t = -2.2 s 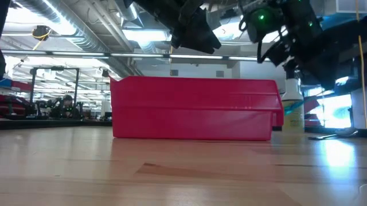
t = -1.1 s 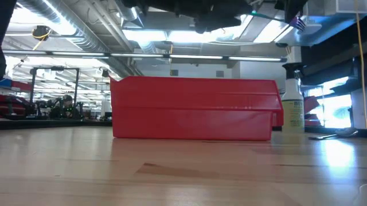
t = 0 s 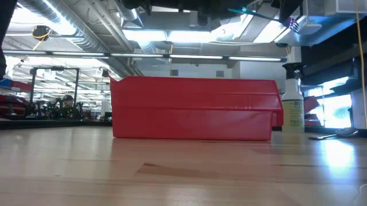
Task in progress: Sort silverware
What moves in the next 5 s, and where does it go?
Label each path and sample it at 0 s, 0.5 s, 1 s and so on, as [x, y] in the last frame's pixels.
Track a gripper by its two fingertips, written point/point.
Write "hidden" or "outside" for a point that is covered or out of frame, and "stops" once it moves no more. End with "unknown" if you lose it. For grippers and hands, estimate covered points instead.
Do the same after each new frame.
iridescent fork: [265, 18] [264, 17] [265, 19] [265, 19] [265, 19] [265, 19] [265, 19] [265, 20] [265, 22] [253, 31] [233, 58]
left gripper: [252, 1]/[240, 15] [252, 0]/[240, 13] [250, 5]/[240, 17] [248, 11]/[241, 19] [245, 15]/[243, 18] [249, 13]/[246, 16] [247, 14]/[245, 17] [245, 16]/[243, 19] [244, 19]/[242, 21] [239, 27]/[237, 30] [221, 54]/[220, 55]
right gripper: [283, 23]/[280, 22] [282, 22]/[279, 21] [282, 23]/[279, 22] [282, 23]/[279, 22] [282, 23]/[279, 22] [281, 23]/[278, 22] [281, 23]/[278, 22] [281, 23]/[278, 22] [281, 24]/[278, 23] [263, 19]/[259, 19] [255, 11]/[251, 11]

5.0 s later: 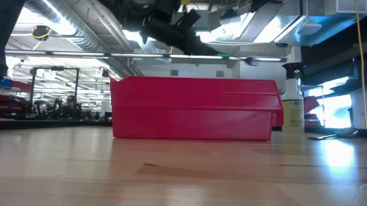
left gripper: [221, 54]/[220, 55] [198, 81]/[199, 80] [191, 89]/[193, 88] [188, 91]/[194, 89] [192, 86]/[201, 81] [205, 39]/[208, 36] [200, 16]/[195, 11] [193, 15]/[189, 8] [193, 16]/[190, 9] [193, 19]/[190, 11] [193, 21]/[190, 13]
right gripper: [255, 11]/[251, 11] [255, 11]/[251, 12] [258, 16]/[255, 16] [259, 16]/[256, 16] [277, 32]/[272, 33] [293, 59]/[282, 58] [317, 90]/[299, 86] [333, 113]/[312, 112] [340, 130]/[316, 129] [342, 137]/[325, 137] [340, 130]/[330, 130]

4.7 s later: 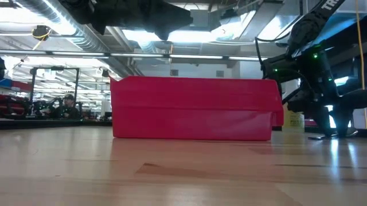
silver spoon: [336, 135] [337, 123] [338, 111] hidden hidden hidden hidden hidden hidden hidden hidden
red plastic bin: [196, 108] [196, 108] [196, 108] [196, 108] [196, 108] [196, 108] [196, 108] [196, 108] [196, 108] [198, 108] [208, 108]
left gripper: [193, 20]/[190, 13] [193, 21]/[190, 13] [193, 22]/[191, 14] [190, 24]/[189, 18] [185, 28]/[185, 23] [180, 31]/[181, 29] [165, 42]/[166, 39] [124, 56]/[127, 54] [96, 86]/[100, 85] [105, 98]/[108, 97] [123, 100]/[126, 99]
right gripper: [342, 137]/[329, 137] [339, 126]/[330, 125] [336, 114]/[331, 113] [311, 106]/[307, 105] [272, 100]/[268, 100] [232, 94]/[228, 94] [219, 86]/[214, 86] [214, 68]/[210, 67] [247, 59]/[244, 59] [285, 79]/[281, 78] [303, 100]/[300, 99]

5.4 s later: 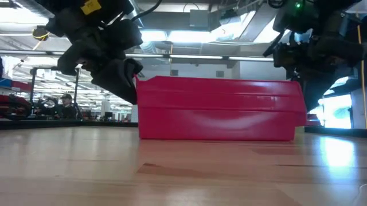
red plastic bin: [220, 109] [222, 109] [222, 109] [222, 109] [222, 109] [222, 109] [218, 110] [215, 111] [214, 112] stops
left gripper: [135, 104]/[138, 102] [135, 99]/[138, 97] [114, 75]/[117, 72] [136, 89]/[139, 86] [158, 104]/[162, 100] [162, 101]/[166, 97] [165, 102]/[168, 98] [168, 103]/[170, 100] stops
right gripper: [308, 112]/[305, 110] [307, 89]/[304, 88] [299, 56]/[295, 54] [291, 78]/[287, 75] [283, 99]/[278, 96] [275, 96]/[271, 93] [265, 97]/[262, 94] [258, 98]/[255, 96] [255, 99]/[252, 96] [252, 99]/[249, 97] [249, 99]/[247, 97]

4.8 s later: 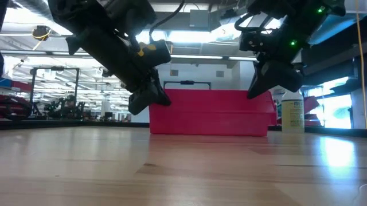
left gripper: [169, 105]/[171, 102] [170, 104]/[173, 101] [171, 102]/[174, 100] [195, 61]/[197, 57] [171, 32]/[172, 28] [147, 13]/[147, 9] [131, 14]/[130, 10] [117, 13]/[116, 10] [109, 19]/[109, 16] [108, 33]/[108, 29] [104, 29]/[102, 26]
right gripper: [250, 99]/[247, 97] [248, 99]/[246, 97] [250, 104]/[247, 101] [244, 96]/[241, 93] [243, 50]/[242, 47] [256, 19]/[256, 15] [281, 19]/[281, 15] [290, 23]/[291, 19] [294, 27]/[295, 24] [299, 34]/[299, 30] [297, 38]/[298, 35]

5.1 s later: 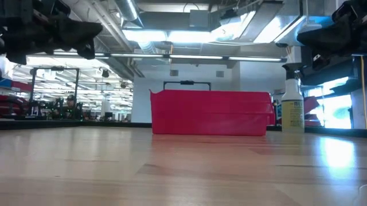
left gripper: [102, 29]/[101, 25] [109, 43]/[108, 40] [107, 59]/[106, 56] [100, 56]/[99, 53] [98, 50]/[97, 47] stops
right gripper: [296, 39]/[298, 35] [298, 42]/[299, 38] [297, 49]/[298, 45] stops

